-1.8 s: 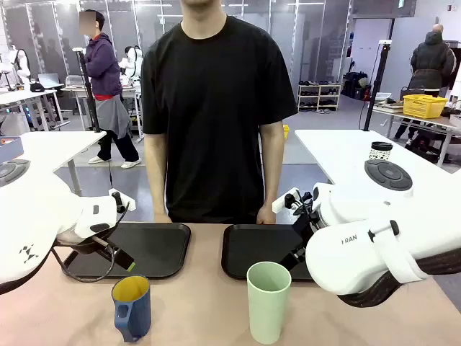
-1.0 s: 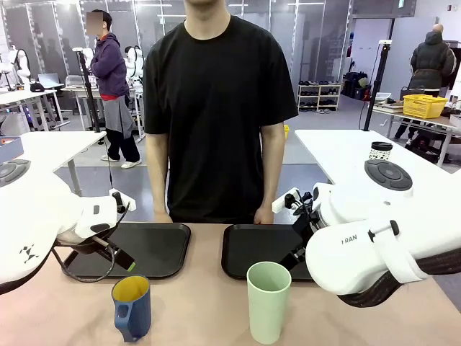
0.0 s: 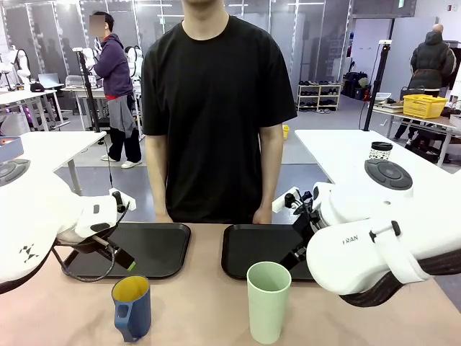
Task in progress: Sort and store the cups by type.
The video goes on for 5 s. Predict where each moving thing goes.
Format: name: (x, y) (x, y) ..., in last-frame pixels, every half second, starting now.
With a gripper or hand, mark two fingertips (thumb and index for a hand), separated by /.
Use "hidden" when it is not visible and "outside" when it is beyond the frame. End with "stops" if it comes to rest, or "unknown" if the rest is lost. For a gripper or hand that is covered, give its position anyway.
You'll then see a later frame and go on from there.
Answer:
hand on the left: (172, 229)/(167, 239) (172, 229)/(167, 239) (172, 229)/(167, 239) (172, 229)/(167, 239) (171, 229)/(166, 239) (171, 229)/(166, 239) (171, 228)/(166, 239) (165, 228)/(160, 239) (158, 228)/(153, 239) (159, 229)/(154, 239) (164, 229)/(159, 240)
hand on the right: (254, 225)/(261, 235) (254, 225)/(261, 235) (254, 225)/(262, 235) (255, 225)/(262, 235) (254, 225)/(261, 235) (253, 224)/(260, 234) (239, 189)/(244, 202) (237, 190)/(255, 212) (234, 191)/(256, 216) (232, 195)/(252, 222) (233, 199)/(251, 227)
robot's left gripper: (131, 264)/(109, 248) (136, 226)/(113, 210) (140, 221)/(117, 202) (97, 223)/(72, 211) (88, 234)/(62, 226) stops
robot's right gripper: (310, 246)/(286, 265) (324, 194)/(297, 216) (329, 184)/(301, 209) (371, 202)/(343, 221) (366, 220)/(338, 232) (366, 219)/(337, 231) (366, 219)/(337, 231) (366, 219)/(337, 231) (366, 219)/(337, 231) (357, 219)/(335, 239) (350, 226)/(351, 257)

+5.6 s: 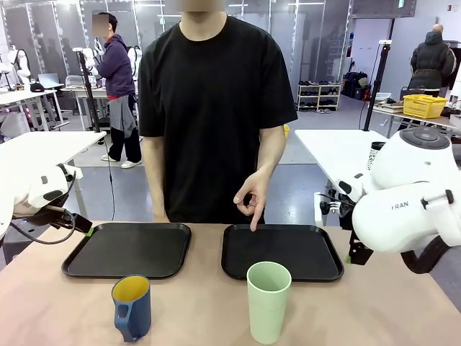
robot's right gripper: (347, 231)/(349, 262) (322, 253)/(334, 285) (316, 272)/(331, 308) (311, 288)/(324, 324) (308, 286)/(320, 320) (295, 294)/(311, 330) (288, 292)/(303, 328) (278, 288)/(291, 323) (269, 293)/(282, 327) (259, 294)/(273, 327) (248, 294)/(262, 327)

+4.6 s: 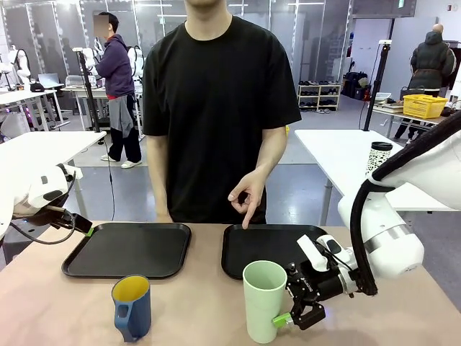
light green tumbler: (264, 301) (259, 301) (255, 299) (250, 293) (250, 283) (253, 278) stops
hand on the left: (173, 229)/(168, 239) (173, 229)/(168, 239) (173, 229)/(168, 239) (173, 229)/(168, 239) (173, 229)/(168, 239) (173, 229)/(168, 239) (173, 229)/(168, 239) (172, 229)/(167, 239) (164, 189)/(155, 194) (151, 123)/(136, 120) (152, 136)/(135, 140)
hand on the right: (230, 199)/(245, 228) (231, 200)/(246, 229) (231, 200)/(246, 229) (233, 200)/(247, 226) (240, 204)/(249, 216) (255, 217)/(262, 224) (260, 224)/(266, 233) (258, 224)/(264, 234) (257, 224)/(263, 234) (256, 224)/(262, 234) (253, 224)/(260, 232)
robot's right gripper: (257, 293)/(271, 327) (246, 295)/(260, 328) (238, 299)/(252, 331) (233, 295)/(244, 319) (233, 287)/(243, 310) (236, 279)/(248, 309) stops

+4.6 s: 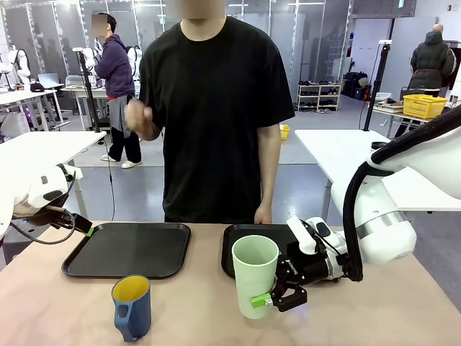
light green tumbler: (255, 275) (255, 275) (254, 274) (239, 265) (201, 241) (162, 218) (137, 210) (142, 216) (144, 225) (145, 228) (145, 230)
hand on the left: (148, 110)/(132, 105) (153, 142)/(136, 149) (158, 174)/(141, 192) (163, 193)/(145, 217) (168, 192)/(151, 217) (173, 191)/(156, 216) (173, 192)/(156, 216) (175, 194)/(158, 218) (178, 194)/(162, 217) stops
robot's right gripper: (238, 276)/(249, 306) (238, 276)/(249, 306) (238, 276)/(249, 306) (228, 261)/(237, 289) (189, 227)/(194, 247) (153, 210)/(154, 226) (132, 210)/(126, 226) (139, 215)/(131, 229) (142, 223)/(132, 236) (144, 228)/(134, 240) (145, 228)/(134, 241)

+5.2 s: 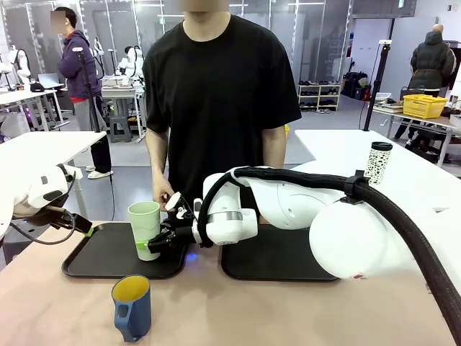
hand on the left: (176, 200)/(162, 220) (175, 226)/(169, 236) (174, 228)/(169, 239) (173, 228)/(168, 239) (172, 228)/(167, 239) (172, 228)/(167, 239) (172, 228)/(167, 239) (172, 228)/(167, 239) (172, 228)/(167, 238) (172, 228)/(167, 238) (156, 177)/(146, 185)
robot's right gripper: (148, 229)/(136, 244) (149, 233)/(138, 249) (154, 237)/(144, 254) (173, 239)/(163, 256) (193, 236)/(182, 254) (189, 239)/(179, 257) (189, 238)/(179, 256) (222, 232)/(211, 253) (297, 256)/(292, 286) (350, 224)/(351, 252) (351, 234)/(355, 262)

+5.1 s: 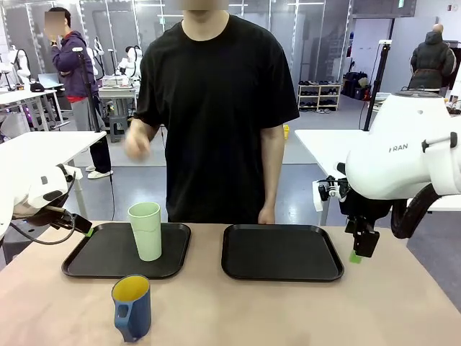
hand on the left: (148, 152)/(136, 159) (155, 201)/(129, 236) (156, 206)/(132, 242) (154, 208)/(130, 244) (164, 211)/(138, 246) (166, 210)/(140, 245) stops
hand on the right: (259, 225)/(265, 234) (254, 223)/(261, 230) (251, 220)/(259, 226) (247, 223)/(255, 228) (257, 224)/(264, 232) stops
robot's left gripper: (90, 232)/(64, 225) (90, 232)/(64, 225) (90, 232)/(64, 225) (90, 232)/(64, 225) (84, 231)/(60, 220) (48, 256)/(47, 230) (40, 261)/(50, 231) (38, 263)/(49, 233) (40, 293)/(60, 262) (44, 314)/(67, 284) (64, 327)/(85, 294)

